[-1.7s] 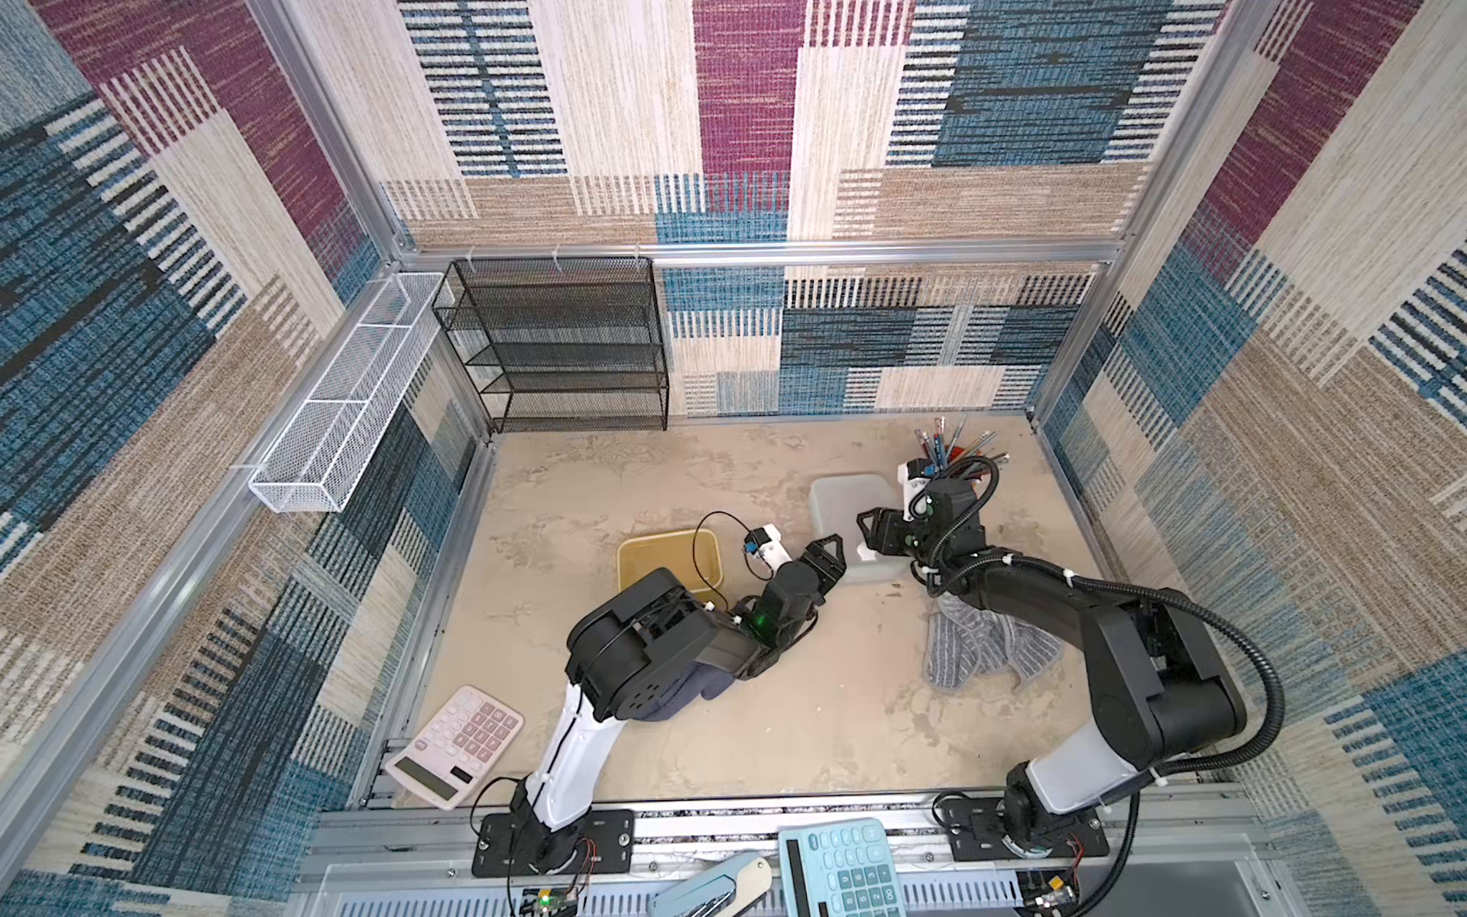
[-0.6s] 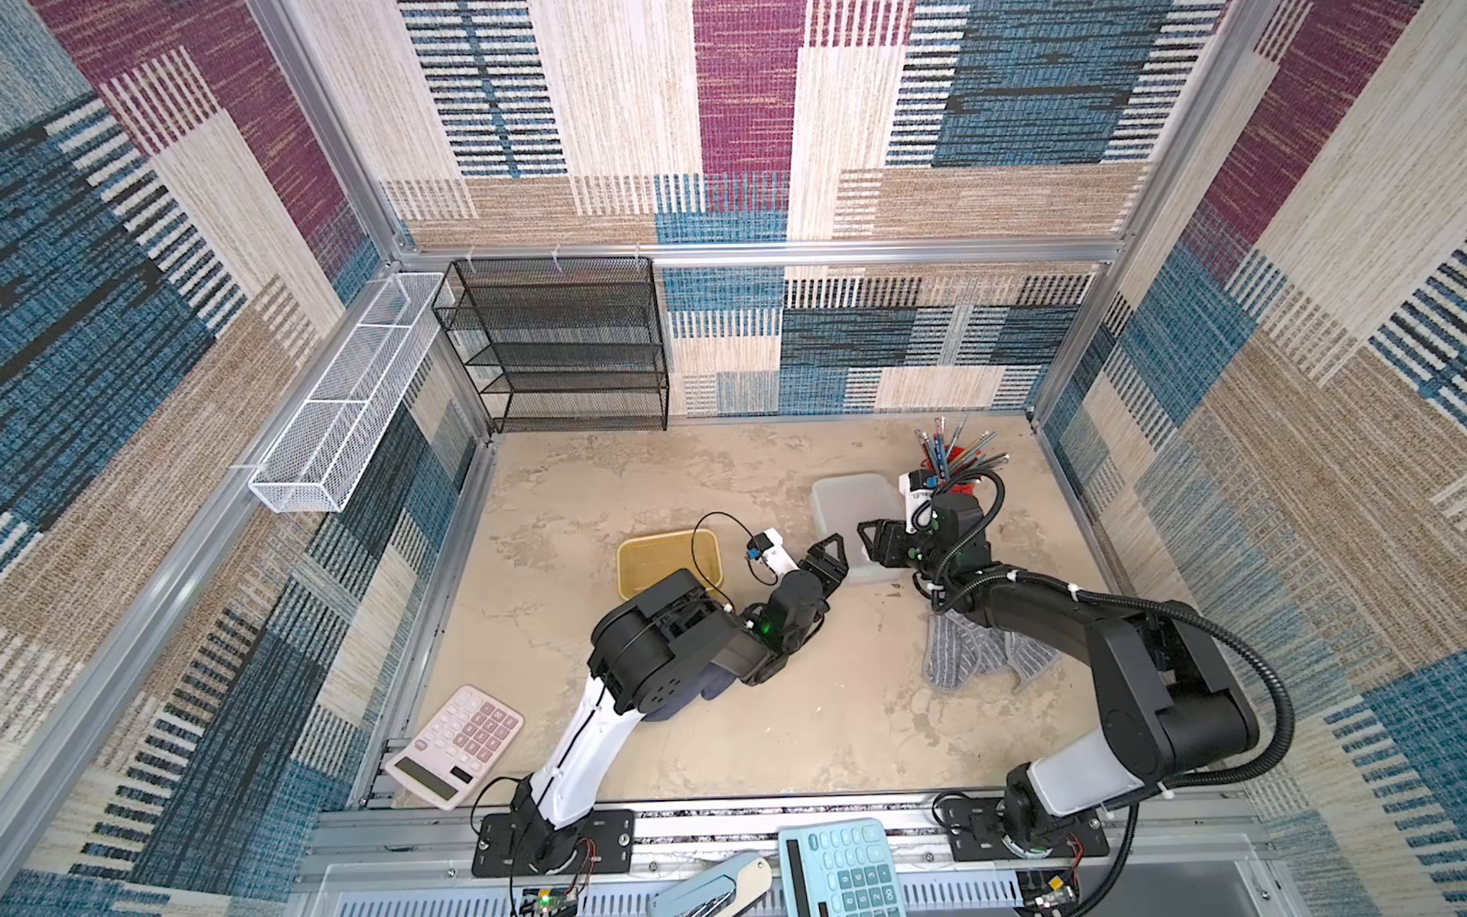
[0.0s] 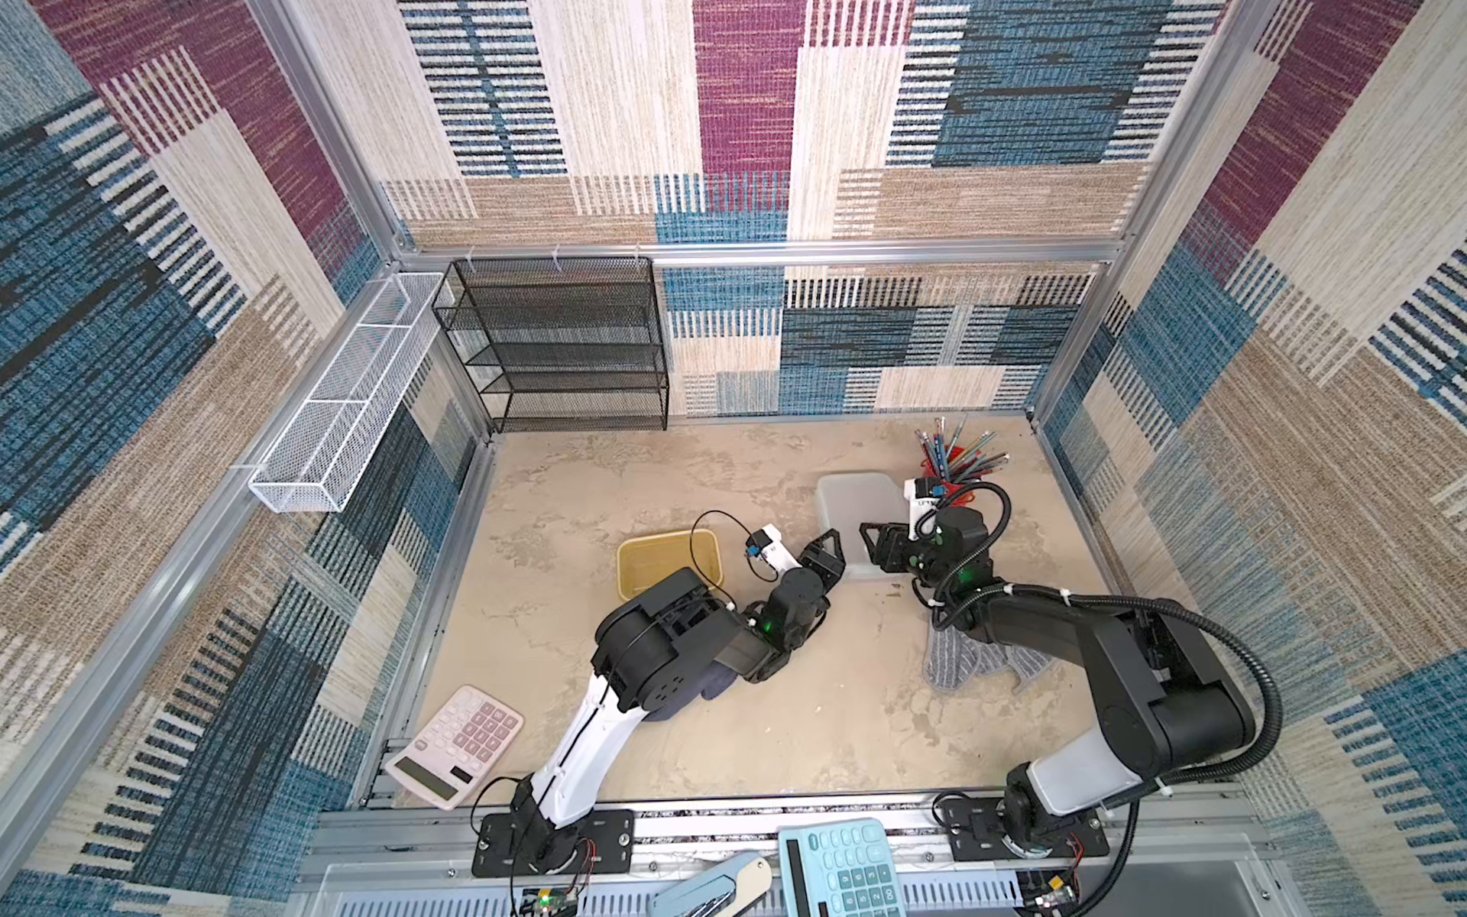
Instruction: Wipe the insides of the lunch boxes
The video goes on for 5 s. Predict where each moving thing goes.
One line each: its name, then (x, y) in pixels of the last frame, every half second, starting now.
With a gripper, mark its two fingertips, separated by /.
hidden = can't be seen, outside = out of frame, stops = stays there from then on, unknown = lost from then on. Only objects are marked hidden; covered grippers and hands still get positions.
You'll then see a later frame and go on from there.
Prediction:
robot's left gripper: (827, 544)/(838, 532) (829, 538)/(834, 531) (826, 537)/(835, 525) (823, 523)/(836, 507) (806, 511)/(824, 490) (793, 513)/(819, 488) (805, 527)/(833, 504) (822, 528)/(846, 509) (824, 520)/(840, 506) (815, 520)/(828, 509) (806, 528)/(819, 520)
robot's right gripper: (861, 536)/(887, 537) (863, 533)/(889, 535) (859, 534)/(885, 536) (861, 533)/(896, 537) (885, 515)/(929, 522) (887, 537)/(929, 545) (881, 532)/(920, 541) (879, 529)/(914, 537) (875, 522)/(908, 530) (861, 518)/(894, 525) (850, 515)/(883, 520)

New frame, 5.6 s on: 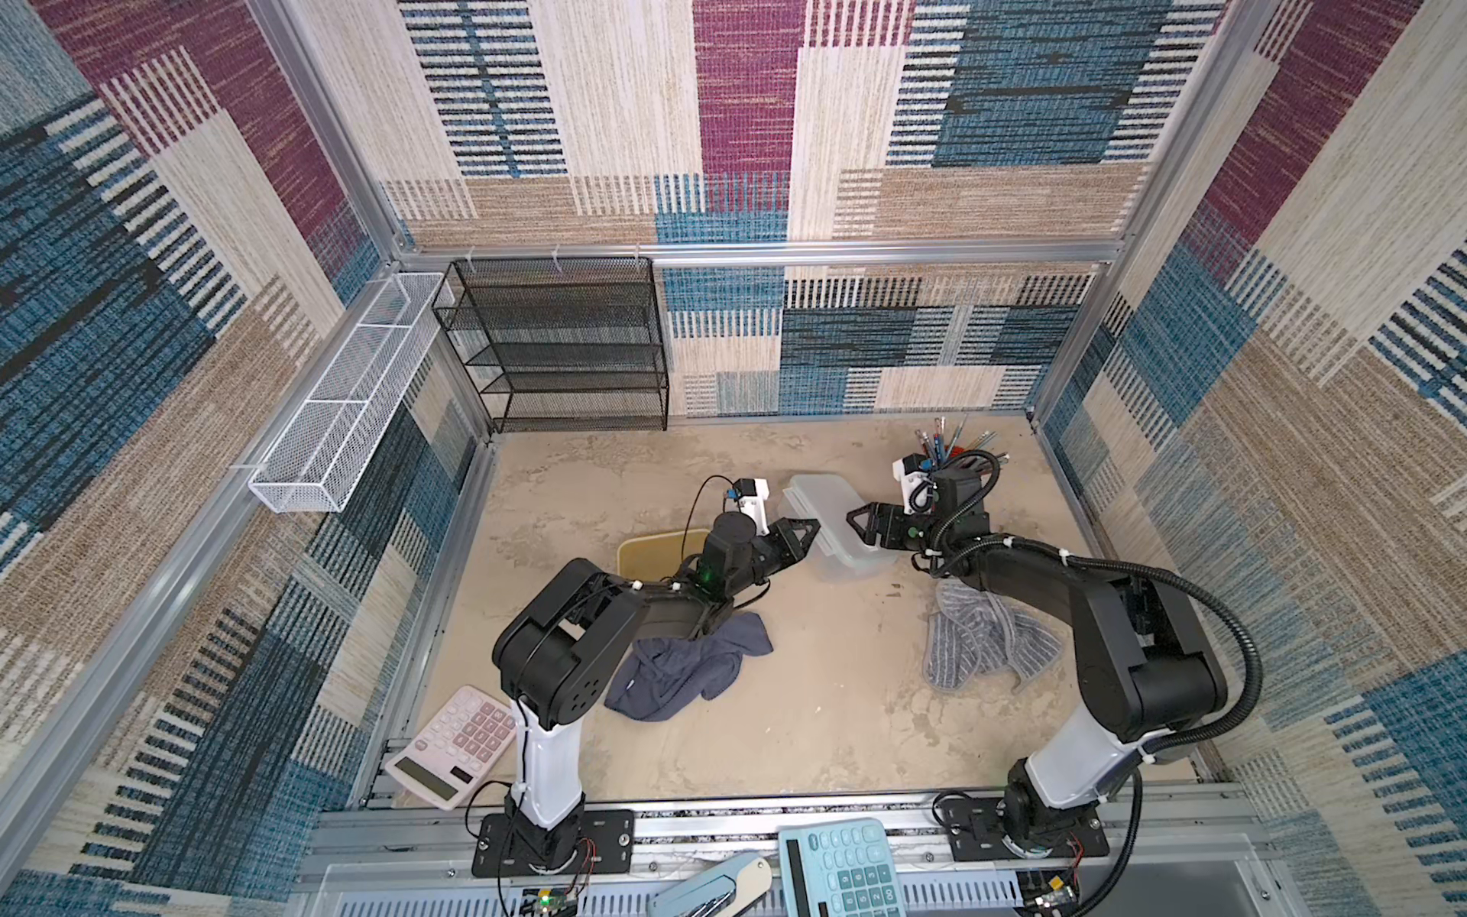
clear plastic lunch box: (837, 527) (837, 532) (842, 551) (834, 565) (821, 576) (810, 580) stops
clear lid with green rim: (837, 520) (844, 515) (864, 529) (877, 539) (885, 546) (907, 562) (921, 575) (920, 579) (922, 589) (925, 601) (927, 621)
grey striped cloth: (988, 633) (988, 633) (988, 633) (988, 633) (988, 633) (988, 633) (988, 633) (988, 633) (995, 624) (1004, 612) (1018, 603)
robot's left gripper: (814, 526)/(819, 524) (814, 527)/(816, 526) (832, 541)/(834, 540) (832, 559)/(835, 560) (853, 573)/(857, 575) (880, 604)/(883, 607) (910, 597)/(913, 600) (904, 594)/(908, 597) (903, 598)/(907, 601) (913, 609)/(917, 612) (937, 668)/(939, 672)
robot's right gripper: (848, 517)/(882, 521) (856, 500)/(895, 503) (902, 488)/(948, 494) (915, 518)/(963, 525) (933, 514)/(982, 525) (962, 519)/(1014, 535) (973, 522)/(1024, 542) (977, 557)/(1025, 588) (973, 591)/(1015, 626) (998, 598)/(1022, 617) (1030, 561)/(1069, 591)

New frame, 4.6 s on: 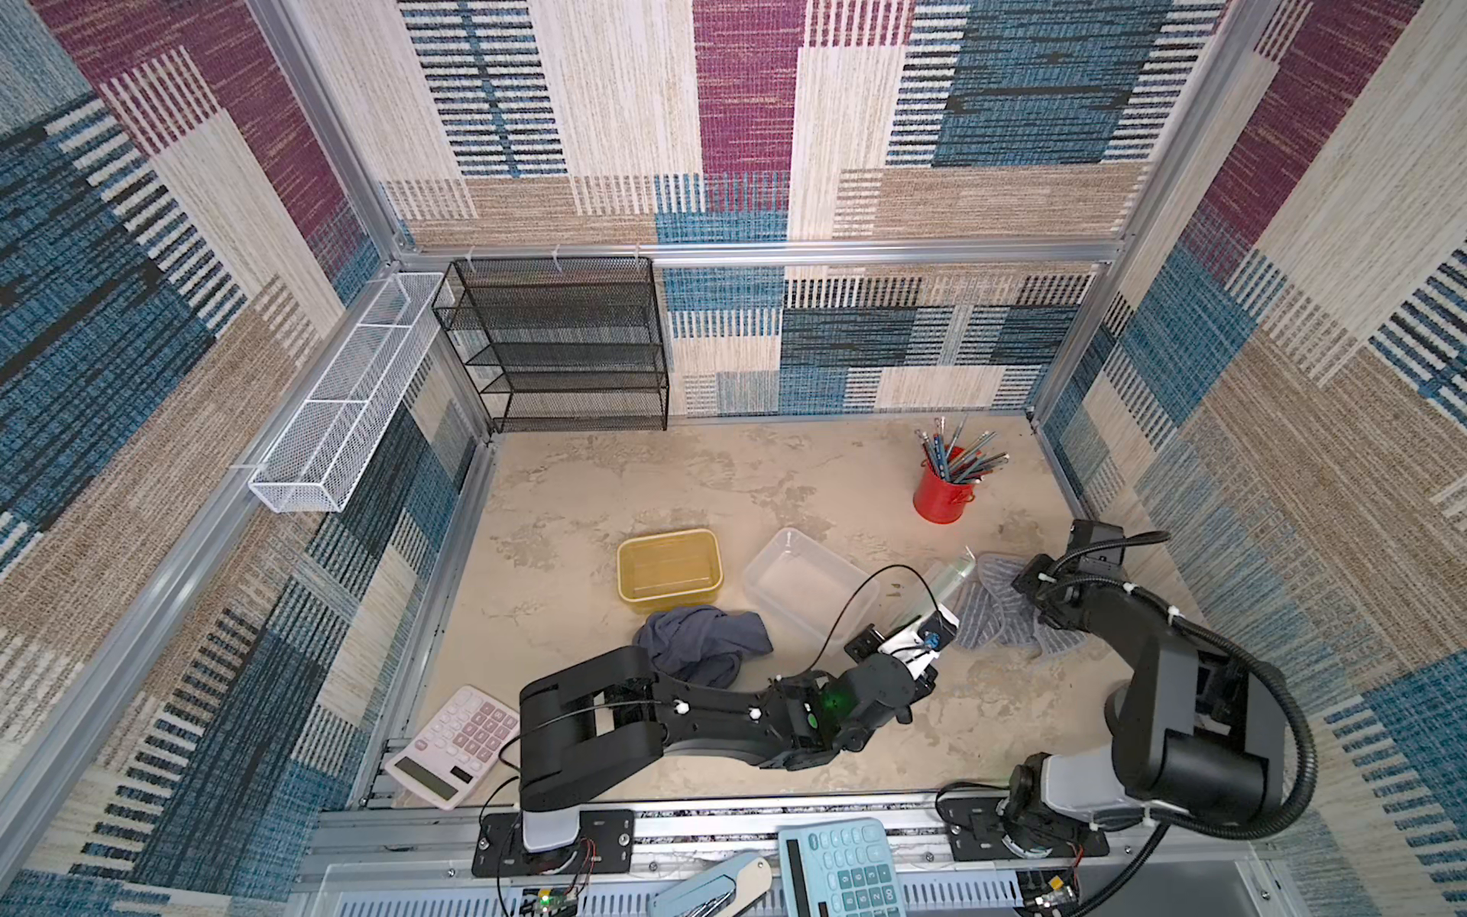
clear lid with green rim: (926, 608) (927, 626) (928, 644) (930, 658) stops
grey striped cloth: (1013, 605) (1020, 602) (1027, 599) (1031, 596) (1031, 596) (1025, 580) (1019, 505) (918, 509) (850, 558) (832, 587) (839, 596)
robot's left gripper: (919, 618)/(923, 622) (939, 685)/(941, 689) (941, 690)/(948, 727) (937, 657)/(955, 705) (860, 565)/(906, 611) (753, 518)/(813, 541) (734, 559)/(785, 565) (760, 593)/(790, 592) (760, 584)/(789, 582) (761, 613)/(791, 608) (768, 592)/(795, 584)
robot's right gripper: (1022, 578)/(1049, 600) (1029, 557)/(1072, 588) (1042, 535)/(1094, 571) (1036, 551)/(1088, 587) (1024, 573)/(1066, 604) (1046, 571)/(1054, 577) (1068, 477)/(1071, 479) (926, 475)/(928, 475) (861, 532)/(864, 531) (830, 560)/(833, 558) (825, 590)/(828, 589)

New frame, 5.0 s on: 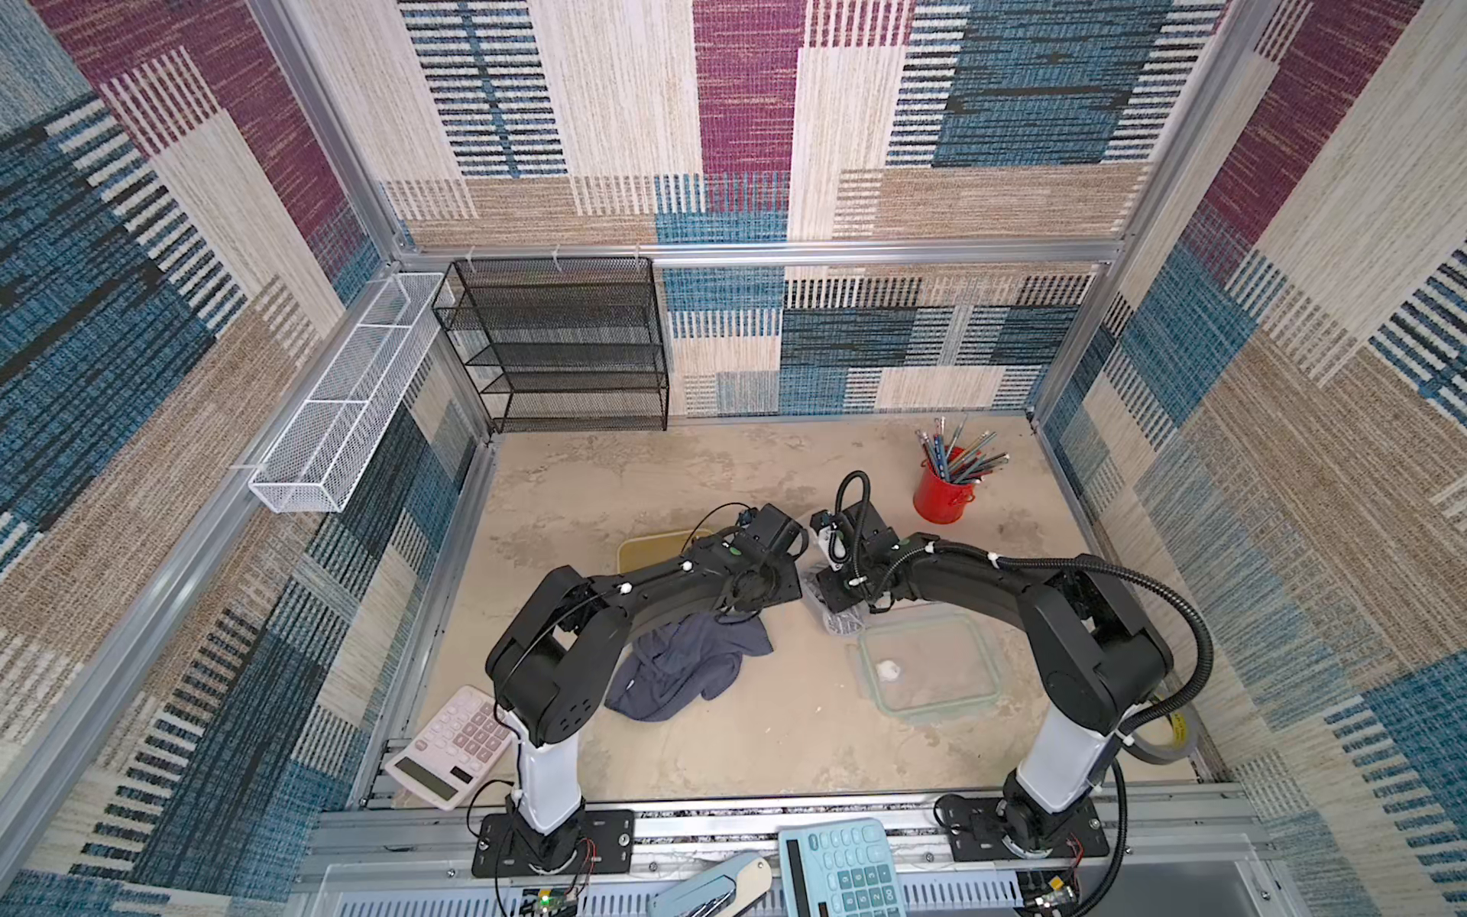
grey striped cloth: (839, 596) (817, 609) (808, 607) (815, 605) (821, 603) (822, 610) (807, 614) (813, 604) (831, 582) stops
robot's left gripper: (768, 592)/(795, 584) (764, 569)/(791, 561) (768, 568)/(792, 563) (752, 563)/(776, 560) (757, 578)/(781, 577) (779, 585)/(786, 585) (769, 581)/(773, 581) (772, 577)/(775, 577) (791, 580)/(795, 580) (803, 585)/(806, 585) (805, 579)/(808, 579)
robot's right gripper: (825, 590)/(828, 589) (793, 595)/(796, 595) (795, 562)/(798, 562) (810, 583)/(813, 582) (820, 576)/(823, 576) (818, 587)/(821, 587) (788, 599)/(790, 599) (817, 587)/(820, 586) (839, 539)/(844, 537) (808, 539)/(814, 539) (825, 534)/(831, 533)

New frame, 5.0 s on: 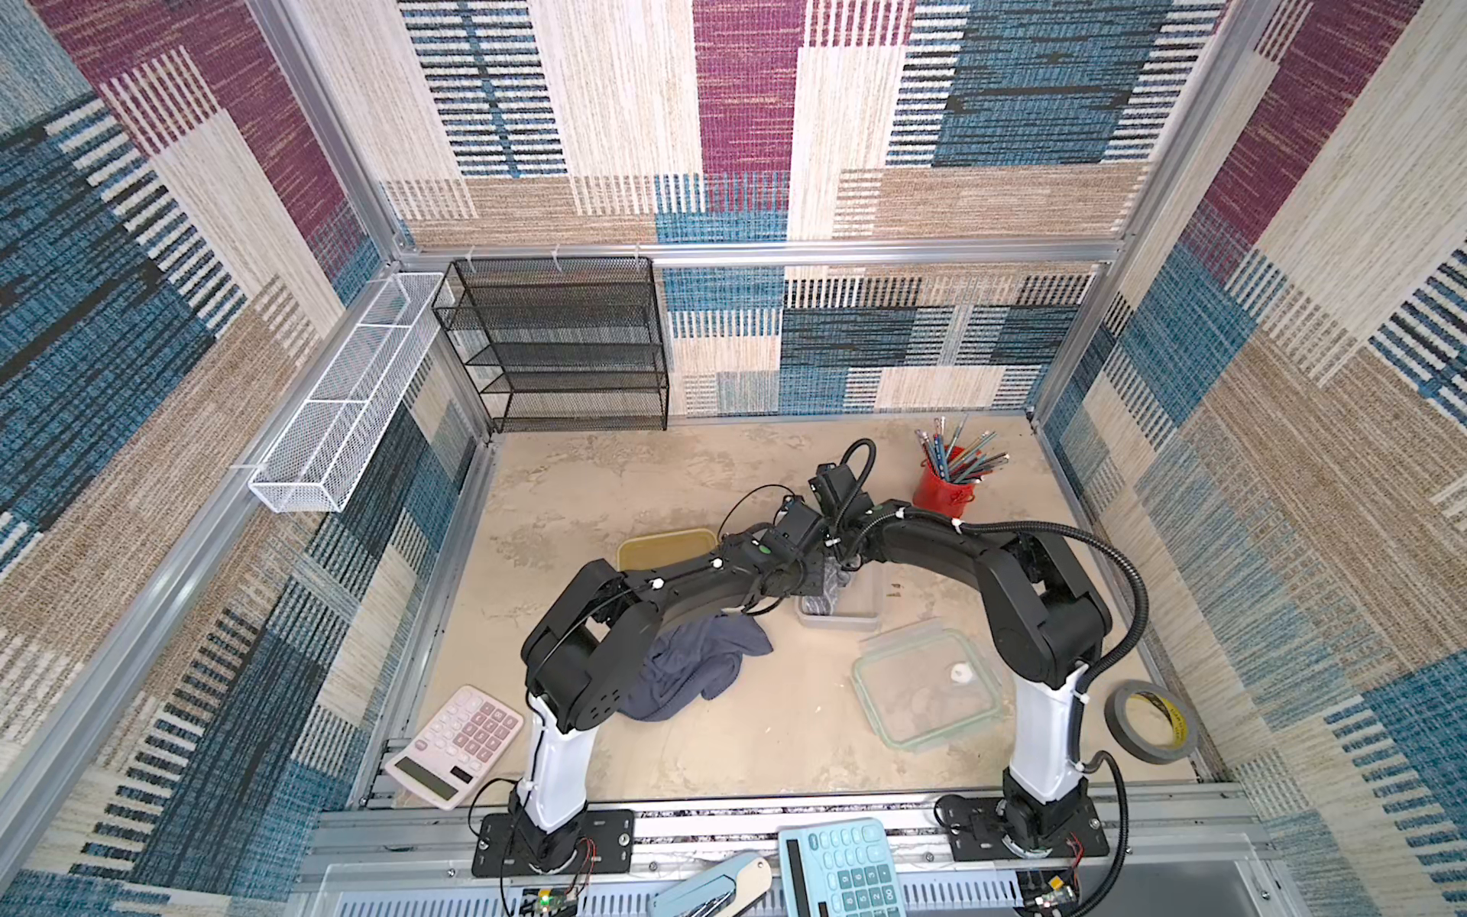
robot's left gripper: (804, 580)/(808, 580) (795, 576)/(798, 576) (784, 568)/(787, 568) (783, 568)/(786, 568) (776, 575)/(779, 575) (783, 582)/(786, 582) (786, 574)/(790, 574) (785, 567)/(789, 567) (778, 566)/(782, 566) (778, 577)/(782, 577) (788, 580)/(791, 580)
robot's right gripper: (823, 533)/(829, 532) (852, 544)/(861, 543) (827, 568)/(832, 567) (806, 599)/(809, 597) (784, 578)/(786, 578) (802, 531)/(804, 532) (835, 541)/(840, 541) (840, 560)/(843, 559) (809, 590)/(812, 589) (801, 562)/(804, 562) (809, 534)/(812, 534)

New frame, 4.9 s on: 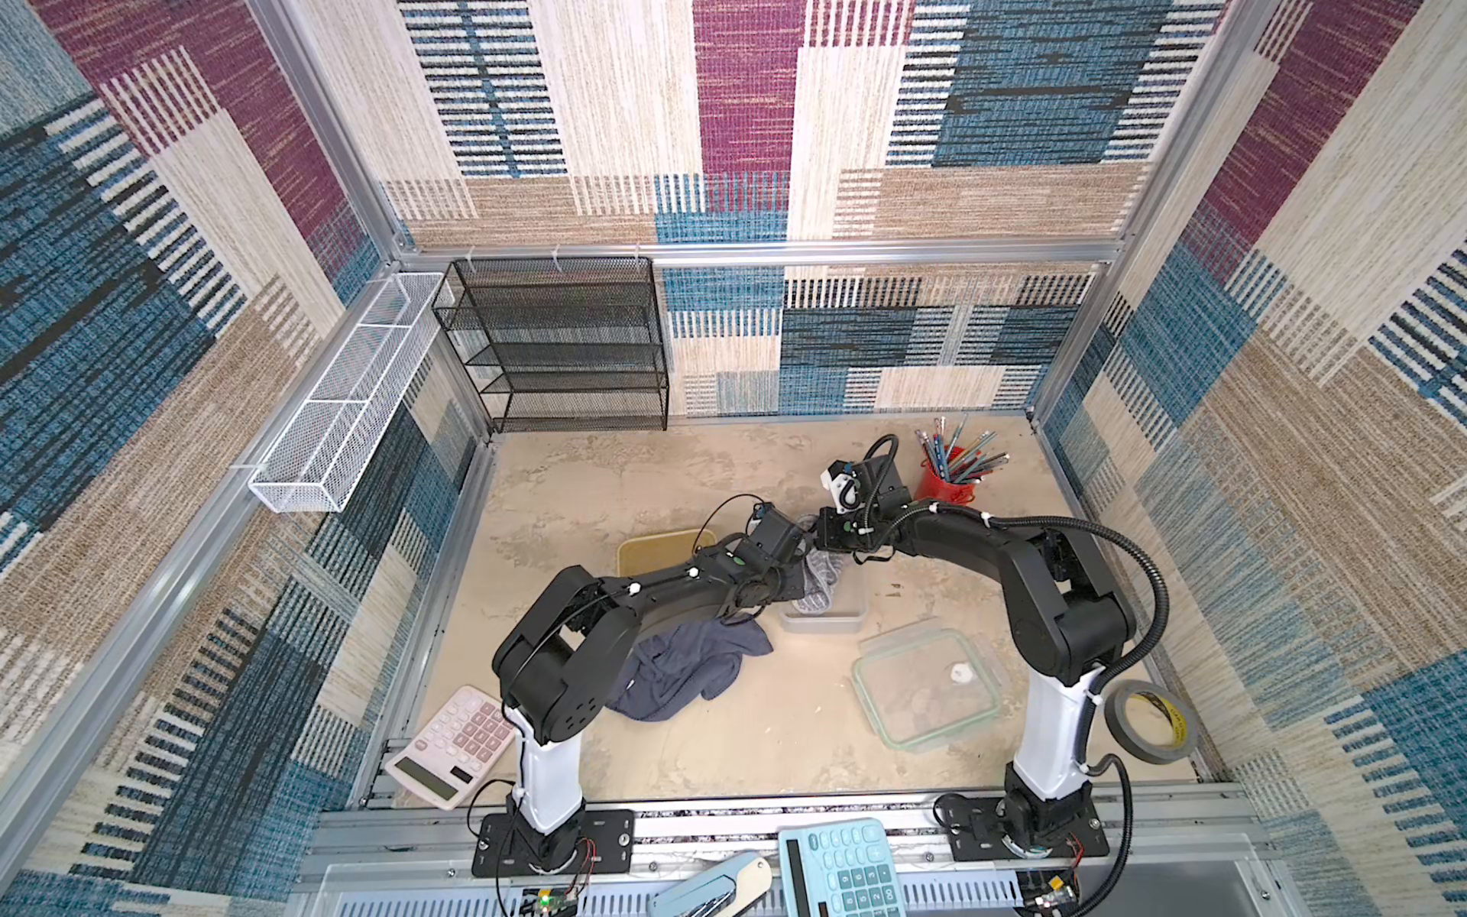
clear plastic lunch box: (823, 582) (832, 566) (831, 571) (829, 572) (823, 553) (833, 528) (848, 517) stops
grey striped cloth: (811, 575) (830, 564) (831, 573) (836, 569) (854, 516) (929, 502) (995, 542) (1004, 557) (993, 554) stops
robot's left gripper: (787, 581)/(791, 580) (793, 569)/(796, 569) (788, 564)/(792, 564) (779, 559)/(783, 559) (775, 545)/(778, 545) (788, 530)/(792, 530) (810, 523)/(814, 523) (812, 525)/(835, 521) (812, 511)/(852, 505) (821, 506)/(871, 508) (775, 506)/(837, 511)
robot's right gripper: (806, 536)/(809, 537) (837, 529)/(840, 530) (839, 541)/(842, 540) (819, 568)/(822, 567) (841, 498)/(845, 498) (947, 458)/(953, 458) (1037, 532)/(1041, 534) (1015, 537)/(1064, 569) (1028, 506)/(1077, 536) (1023, 507)/(1069, 538) (974, 503)/(1007, 523)

